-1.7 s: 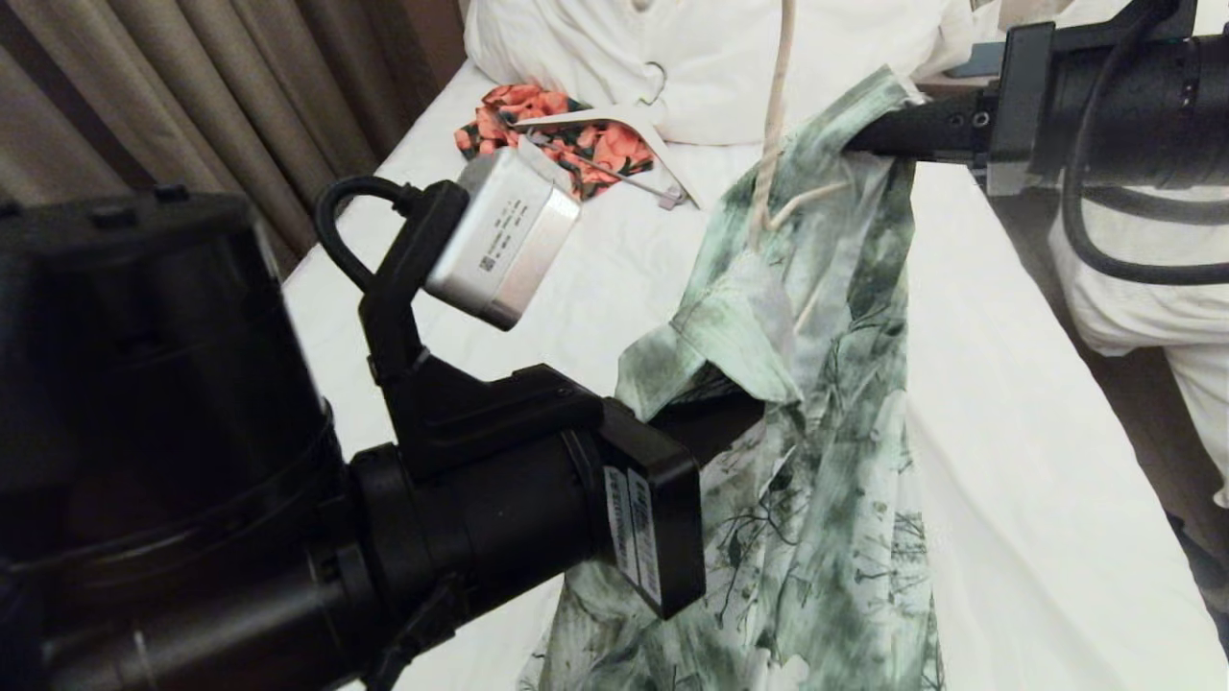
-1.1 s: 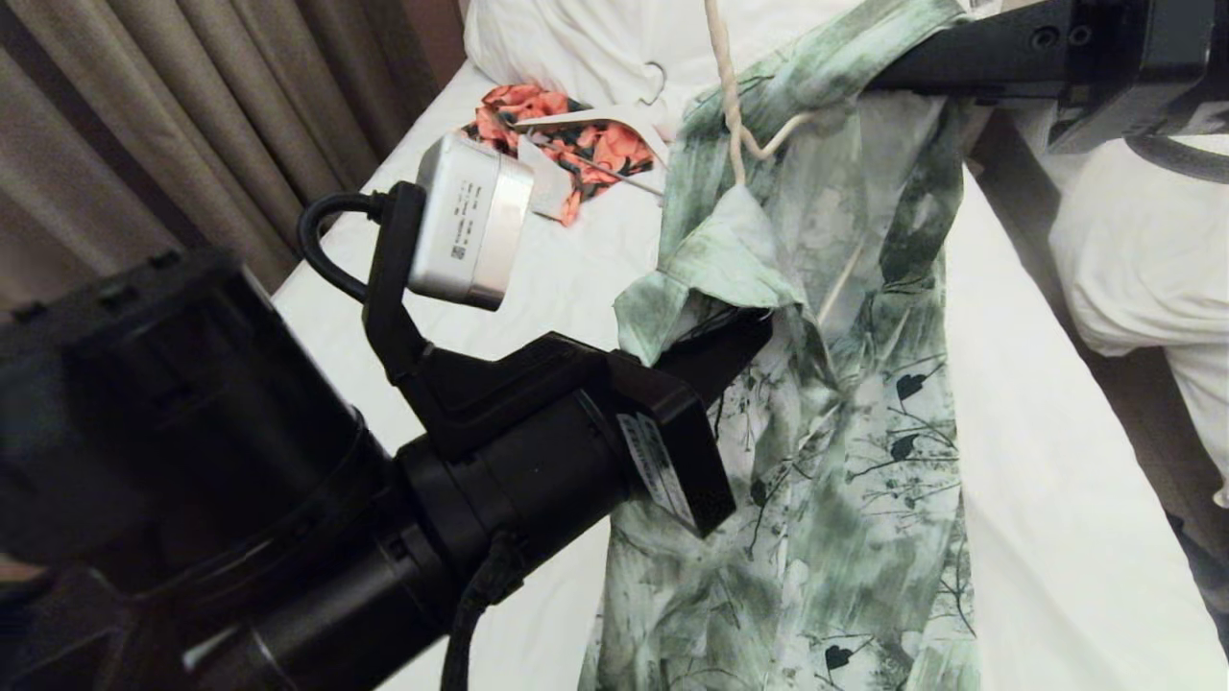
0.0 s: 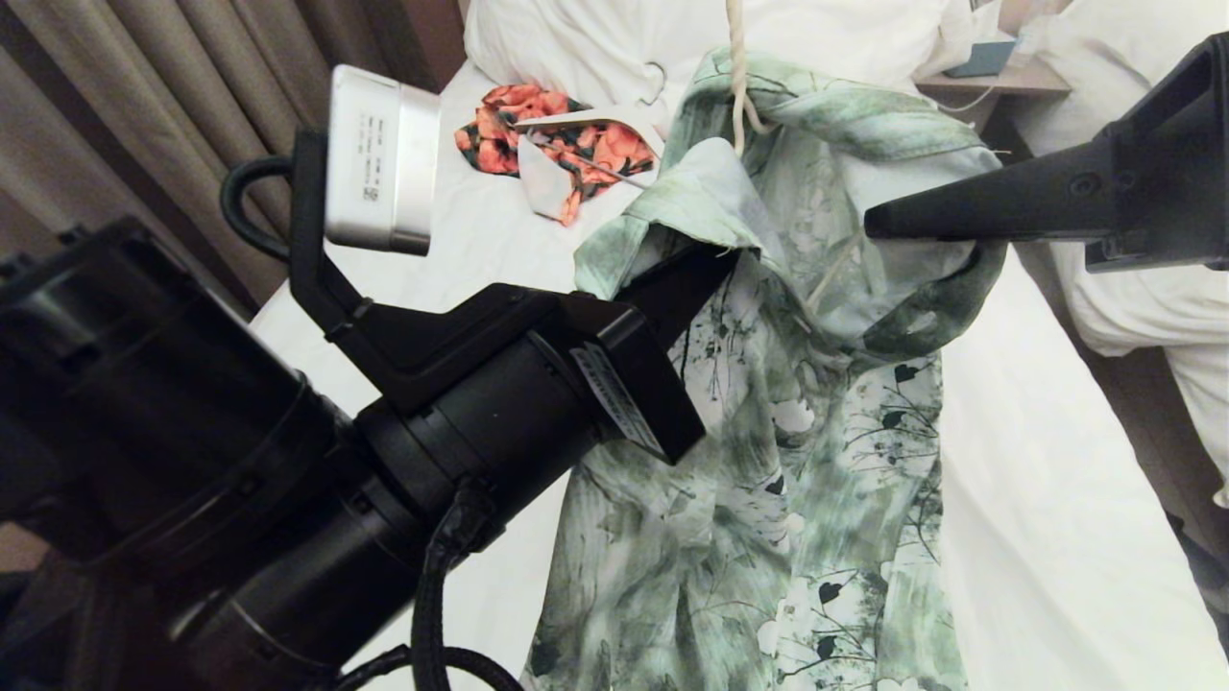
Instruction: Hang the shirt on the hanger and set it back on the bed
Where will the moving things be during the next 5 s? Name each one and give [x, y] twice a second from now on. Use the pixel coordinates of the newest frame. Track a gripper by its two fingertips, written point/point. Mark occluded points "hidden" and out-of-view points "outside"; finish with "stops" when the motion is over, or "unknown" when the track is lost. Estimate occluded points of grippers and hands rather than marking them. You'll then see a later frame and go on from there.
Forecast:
green floral shirt: [772, 390] [762, 397] [753, 403] [754, 403] [756, 401] [758, 403] [759, 406] [754, 403] [747, 403] [755, 409] [743, 415]
cream wire hanger: [776, 184] [772, 188] [768, 192] [771, 190] [773, 187] [778, 190] [781, 193] [776, 188] [774, 186] [785, 173] [798, 146]
robot's left gripper: [723, 255]/[731, 255] [720, 251]/[728, 251] [719, 252]/[727, 252] [719, 249]/[727, 250] [724, 244]/[733, 244] [735, 254]/[744, 254] [740, 255]/[749, 256] [737, 252]/[746, 252] [744, 289]/[753, 290] [698, 288]/[775, 306] [632, 259]/[758, 308]
robot's right gripper: [870, 229]/[870, 230] [873, 196]/[891, 218] [961, 121]/[980, 174] outside/[1043, 92] [956, 20]/[958, 24] [827, 3]/[874, 38] [697, 46]/[791, 68] [700, 66]/[706, 67] [713, 47]/[719, 48] [737, 20]/[742, 21] outside

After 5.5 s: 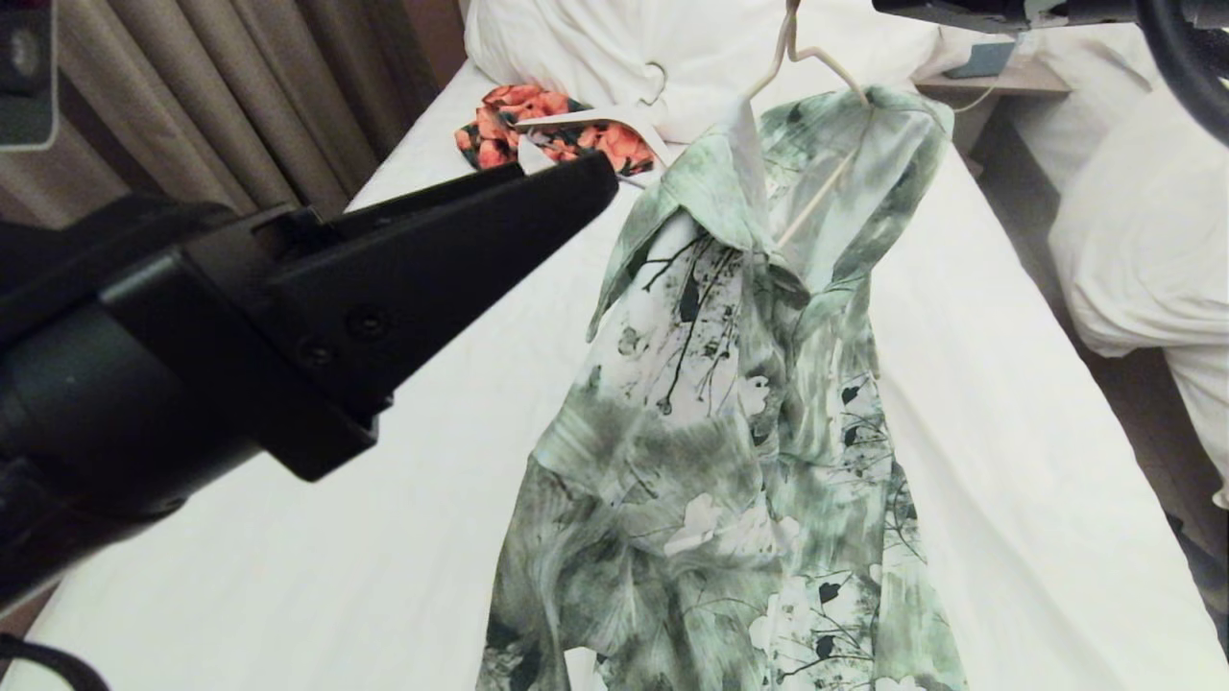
green floral shirt: [734, 413] [756, 413] [777, 409] [806, 392] [836, 370] [840, 356] [843, 342] [848, 336] [853, 336] [859, 336] [863, 337]
cream wire hanger: [806, 131] [829, 144] [859, 152] [903, 136] [930, 114] [940, 111] [950, 107] [958, 110] [963, 116] [968, 123] [969, 126]
robot's left gripper: [524, 186]/[624, 209] [398, 74]/[419, 64] [357, 88]/[358, 87] [359, 121]/[361, 120] [359, 119]/[361, 119] [359, 119]/[360, 118] [392, 142]/[394, 142] [538, 253]/[539, 253] [629, 303]/[652, 311] [602, 310]/[670, 338] [614, 333]/[695, 373]
robot's right gripper: outside [785, 24]/[790, 24] [813, 14]/[817, 14] [862, 18]/[866, 18] outside outside outside outside outside outside [949, 8]/[954, 8]

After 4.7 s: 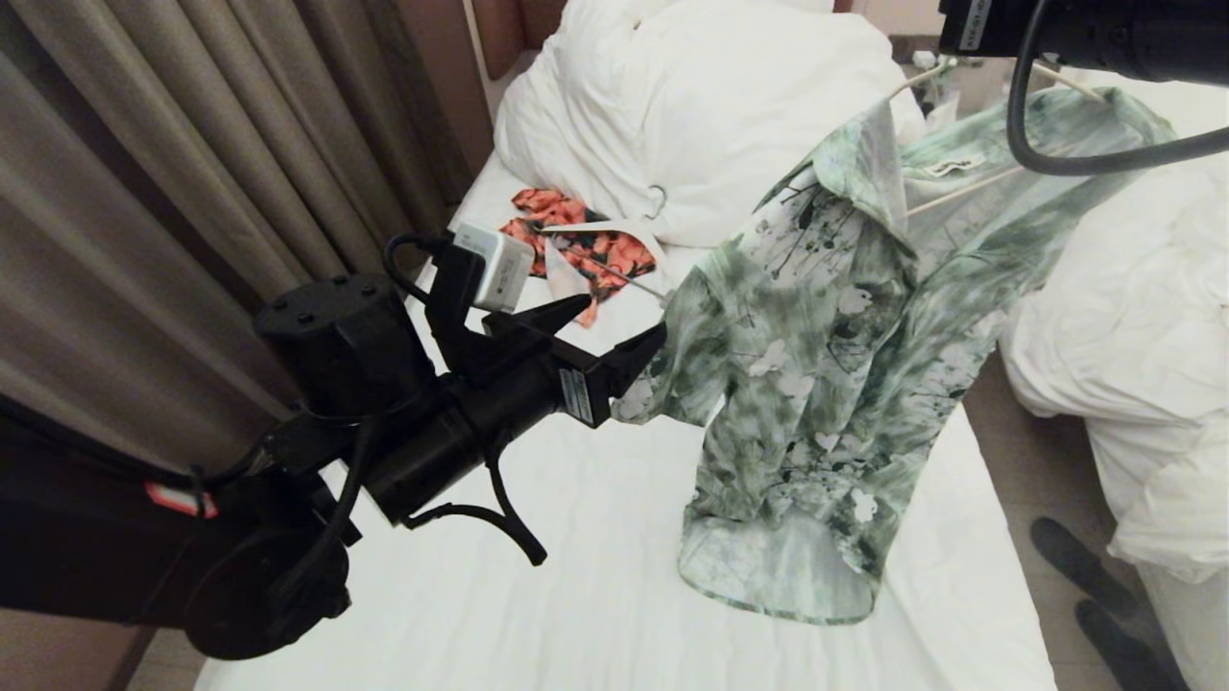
green floral shirt: [860, 336] [865, 338] [869, 340] [874, 341] [878, 339] [883, 336] [880, 336] [879, 336] [904, 330] [913, 334] [897, 336]
cream wire hanger: [970, 125] [969, 127] [968, 129] [968, 131] [978, 132] [987, 134] [987, 131] [987, 129] [1002, 125] [995, 138] [972, 147]
robot's left gripper: [591, 304]/[665, 336] [628, 351]/[712, 396] [636, 353]/[725, 399] [659, 367]/[701, 389] [649, 360]/[651, 360] [624, 352]/[626, 353] [608, 339]/[610, 339] [609, 341]/[611, 341] [589, 329]/[627, 342] [531, 284]/[582, 299] [434, 258]/[436, 258]
robot's right gripper: [951, 6]/[956, 6] [948, 10]/[953, 10] [943, 14]/[947, 15] [940, 15]/[944, 15] [956, 6]/[961, 6] outside outside outside outside [992, 9]/[997, 9] [971, 37]/[975, 37]

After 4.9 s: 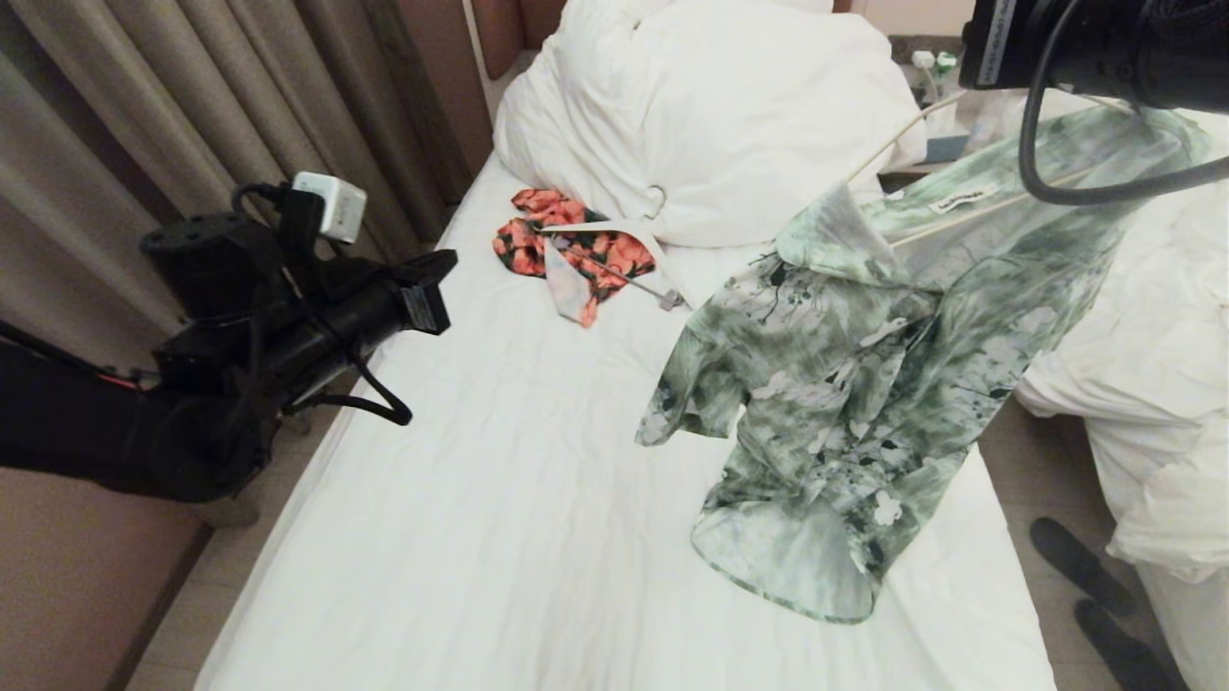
green floral shirt: [903, 340] [859, 309] [818, 276] [818, 245] [824, 232] [826, 227] [835, 239] [841, 272] [806, 298] [779, 312] [767, 322]
cream wire hanger: [979, 154] [926, 104] [874, 56] [884, 13] [897, 9] [904, 8] [908, 15] [895, 57] [849, 100] [795, 125] [774, 139]
robot's left gripper: [455, 261]/[456, 261] [395, 247]/[396, 247] [395, 246]/[397, 247] [397, 245]/[398, 246] [397, 246]/[398, 246] [398, 246]/[399, 246] [415, 228]/[417, 228] [565, 228]/[567, 228] [717, 344]/[719, 344] [669, 316]/[708, 321] [606, 265]/[687, 267]
robot's right gripper: [974, 36]/[978, 36] outside outside outside outside outside outside outside outside outside [754, 10]/[759, 11]

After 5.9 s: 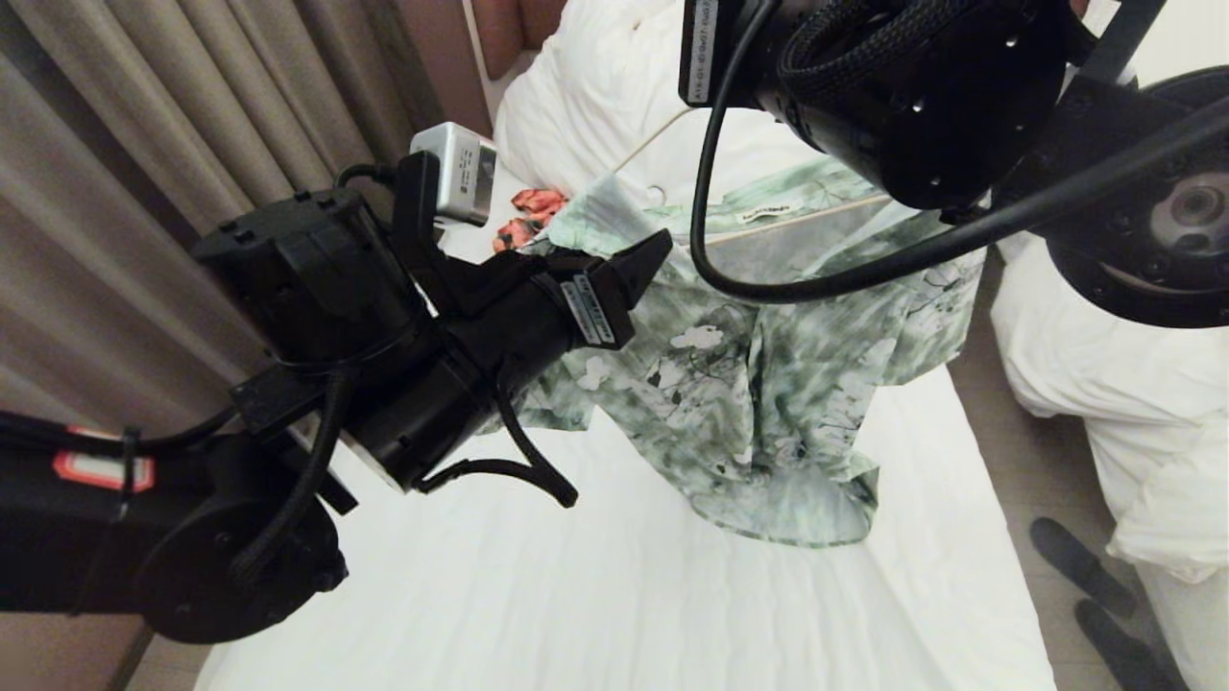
green floral shirt: [745, 340] [748, 328] [751, 316] [757, 311] [776, 328] [795, 345] [792, 368] [774, 405] [770, 436] [768, 447] [768, 447]
cream wire hanger: [739, 163] [758, 146] [776, 129] [791, 119] [791, 138] [791, 157] [789, 165] [777, 216] [767, 264] [784, 319] [817, 393]
robot's left gripper: [599, 248]/[670, 246] [621, 244]/[623, 244] [534, 191]/[536, 191] [509, 208]/[511, 208] [534, 234]/[535, 234] [575, 301]/[587, 302] [494, 276]/[547, 276] [436, 233]/[437, 233] [414, 221]/[415, 221] [411, 203]/[413, 202] [395, 178]/[397, 178]
robot's right gripper: [729, 26]/[734, 26] [725, 29]/[730, 30] [802, 23]/[807, 23] [872, 5]/[876, 5] [869, 7]/[873, 8] [816, 50]/[820, 50] [773, 97]/[777, 98] [774, 174]/[777, 175] [762, 222]/[764, 223] [763, 279]/[766, 280] [807, 359]/[809, 359]

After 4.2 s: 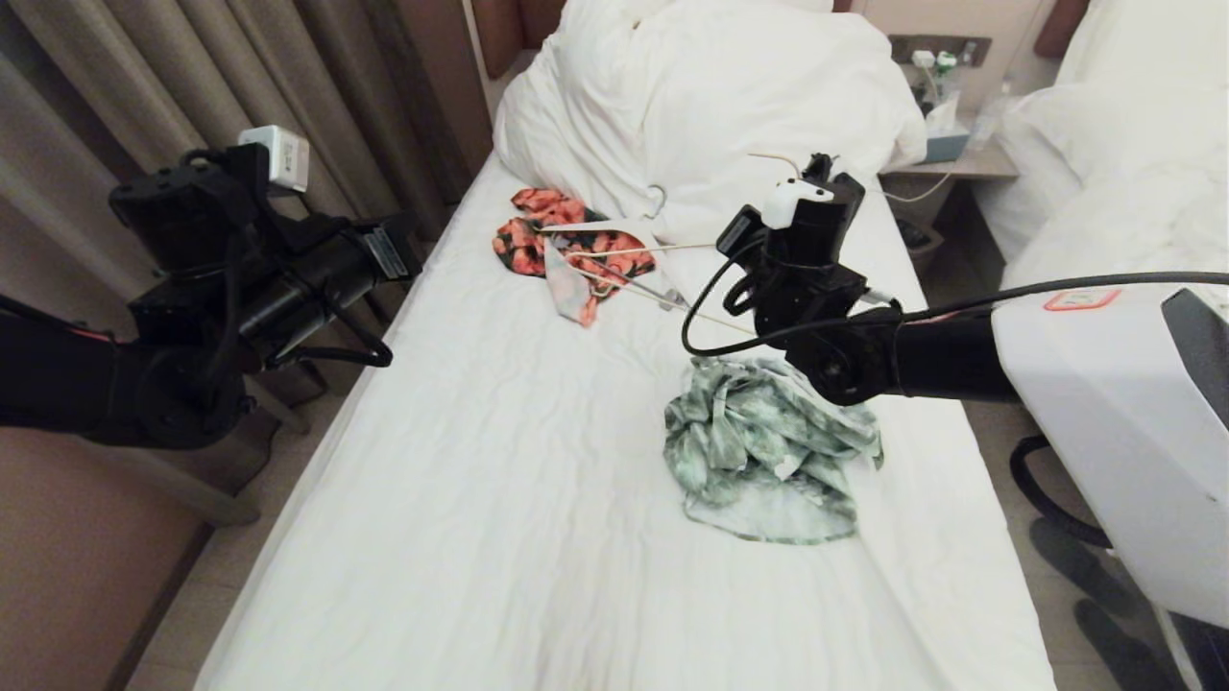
cream wire hanger: [764, 274] [797, 348] [824, 416] [808, 440] [801, 449] [796, 457] stops
robot's left gripper: [417, 220]/[418, 220] [403, 189]/[404, 189] [390, 172]/[392, 172] [385, 164]/[386, 163] [375, 152]/[376, 151] [385, 150]/[386, 150] [333, 195]/[334, 195] [93, 272]/[96, 272] outside outside outside
robot's right gripper: [764, 224]/[766, 226] [778, 326]/[780, 326] [815, 368]/[817, 369] [803, 391]/[805, 391] [793, 398]/[836, 402] [832, 408]/[835, 409] [907, 428]/[909, 428] [1063, 474]/[1066, 474] outside outside outside

